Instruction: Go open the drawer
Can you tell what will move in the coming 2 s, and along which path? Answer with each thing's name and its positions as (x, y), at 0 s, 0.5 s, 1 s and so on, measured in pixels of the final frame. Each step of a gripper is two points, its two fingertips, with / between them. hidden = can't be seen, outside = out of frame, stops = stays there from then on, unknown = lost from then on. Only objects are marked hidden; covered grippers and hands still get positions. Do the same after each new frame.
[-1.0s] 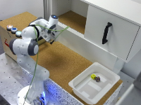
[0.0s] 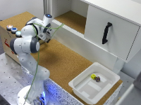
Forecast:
gripper: (47, 39)/(41, 35) (41, 34)/(35, 31) (42, 36)/(36, 32) (43, 39)/(38, 35) (43, 40)/(38, 36)

